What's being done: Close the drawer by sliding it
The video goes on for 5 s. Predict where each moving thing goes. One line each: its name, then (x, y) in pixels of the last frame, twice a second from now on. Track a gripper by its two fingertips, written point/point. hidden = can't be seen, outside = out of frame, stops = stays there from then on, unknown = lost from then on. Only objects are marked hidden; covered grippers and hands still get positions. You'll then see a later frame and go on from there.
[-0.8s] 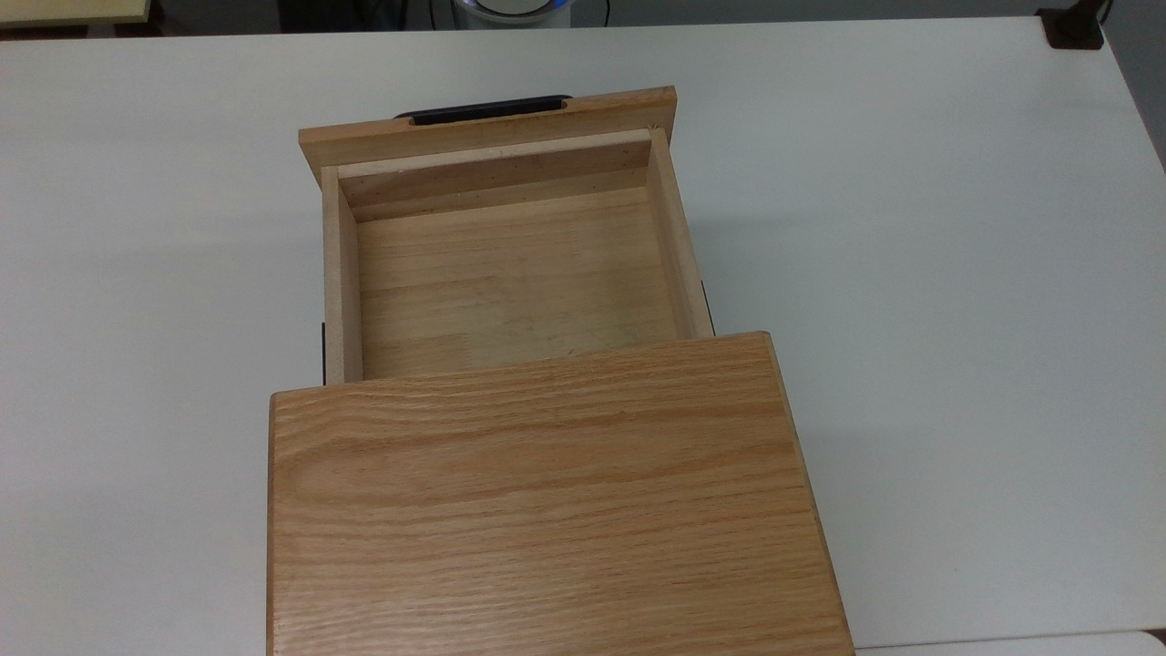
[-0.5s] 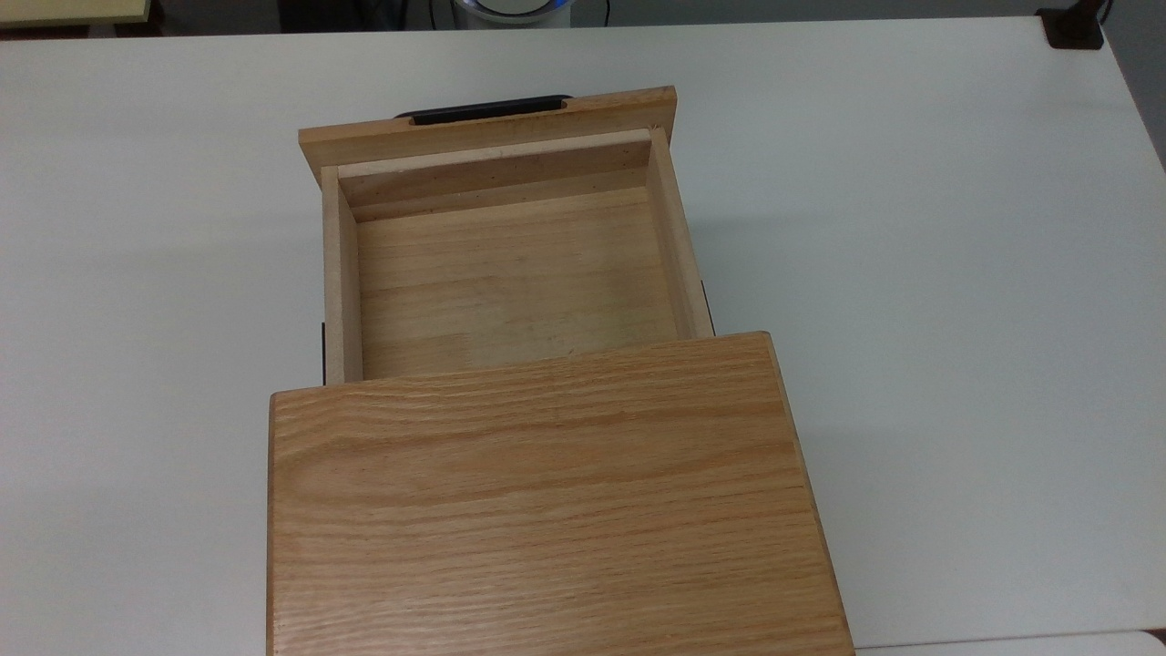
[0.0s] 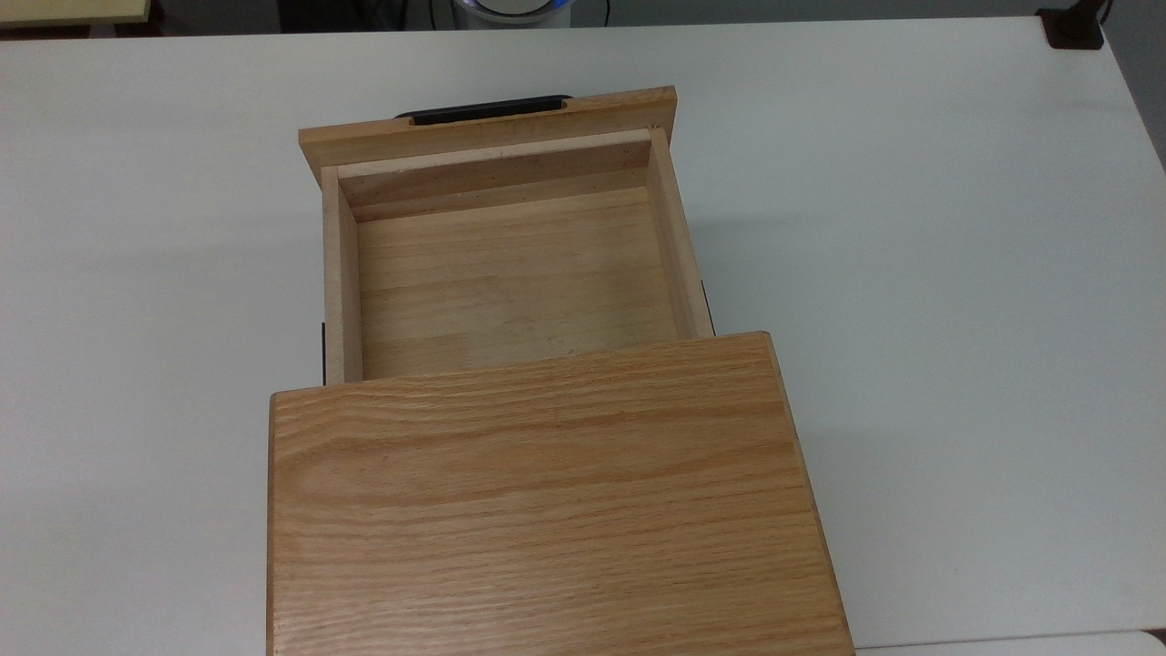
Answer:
wooden drawer with black handle: (512, 270) (512, 270) (512, 270) (512, 270) (512, 270) (514, 286) (525, 365) (540, 484) (549, 547) stops
gripper: outside outside outside outside outside (495, 112)/(497, 111) (520, 197)/(520, 197) (522, 317)/(523, 317) (533, 367)/(534, 367) (522, 335)/(525, 335) (476, 136)/(496, 137)

